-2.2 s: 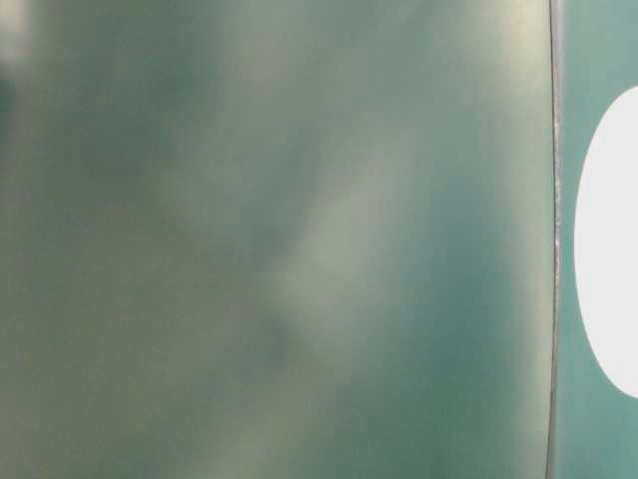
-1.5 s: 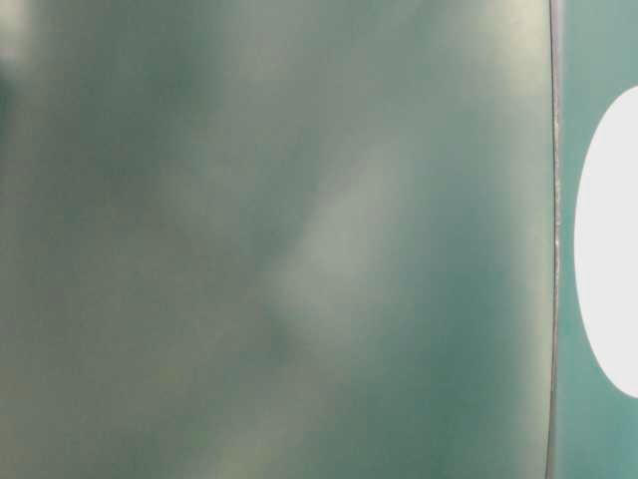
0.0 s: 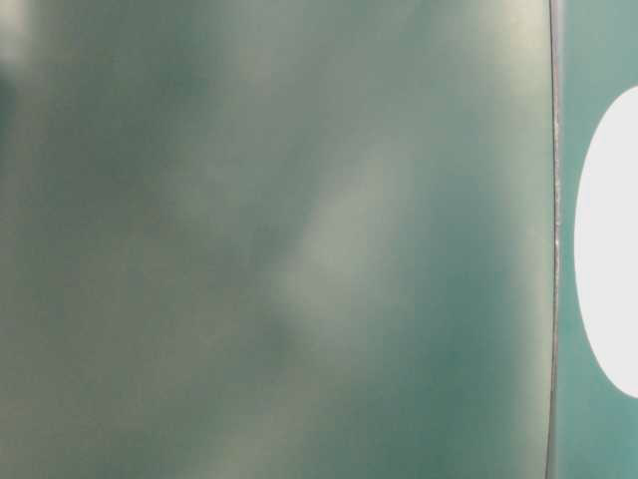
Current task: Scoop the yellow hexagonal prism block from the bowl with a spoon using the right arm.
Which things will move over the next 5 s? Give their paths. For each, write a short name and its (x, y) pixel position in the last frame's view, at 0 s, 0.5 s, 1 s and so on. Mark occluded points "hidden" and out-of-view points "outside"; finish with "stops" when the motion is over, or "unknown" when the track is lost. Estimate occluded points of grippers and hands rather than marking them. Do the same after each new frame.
red plastic spoon: hidden hidden hidden hidden hidden hidden (628, 80) (602, 92) (550, 102) (545, 118) (558, 126)
robot's right gripper: outside outside outside outside outside outside outside outside (469, 24) (435, 51) (451, 84)

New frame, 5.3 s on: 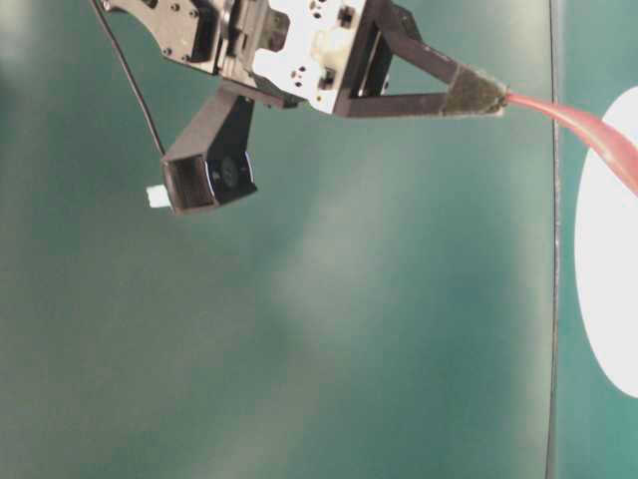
red plastic spoon: (570, 119) (582, 113) (593, 107) (600, 123) (592, 149) (589, 177) (582, 194) (586, 180) (592, 183) (590, 196) (582, 165)
robot's right gripper: (465, 87) (480, 95) (515, 94) (531, 117) (538, 151) (541, 178) (533, 215) (558, 212) (570, 196) (532, 200) (486, 165)

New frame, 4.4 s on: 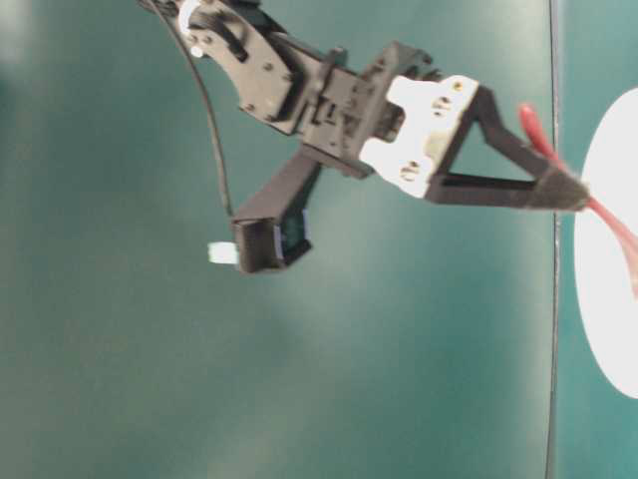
red plastic spoon: (592, 203) (584, 171) (575, 140) (566, 108) (564, 110) (573, 85) (586, 131) (593, 179) (595, 180) (596, 182) (601, 185)
robot's right gripper: (550, 199) (490, 175) (474, 121) (477, 66) (479, 69) (493, 93) (525, 96) (508, 120) (499, 147) (520, 187) (552, 205)

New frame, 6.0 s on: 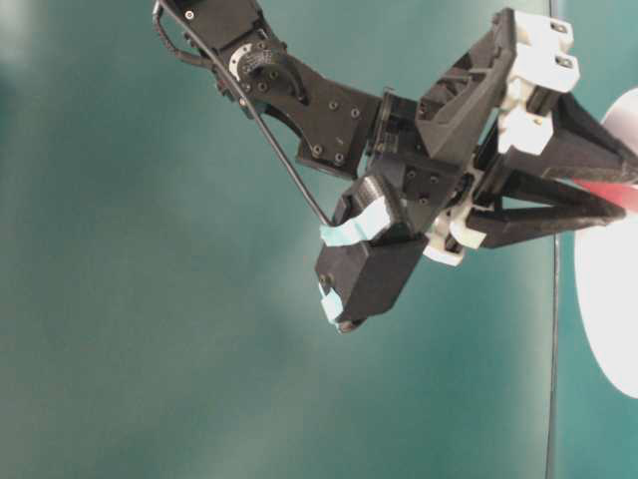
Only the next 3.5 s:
red plastic spoon: (612, 194) (609, 215) (606, 236) (552, 254) (545, 183) (577, 86) (579, 21) (598, 5)
robot's right gripper: (601, 204) (603, 198) (554, 202) (493, 199) (479, 105) outside outside outside

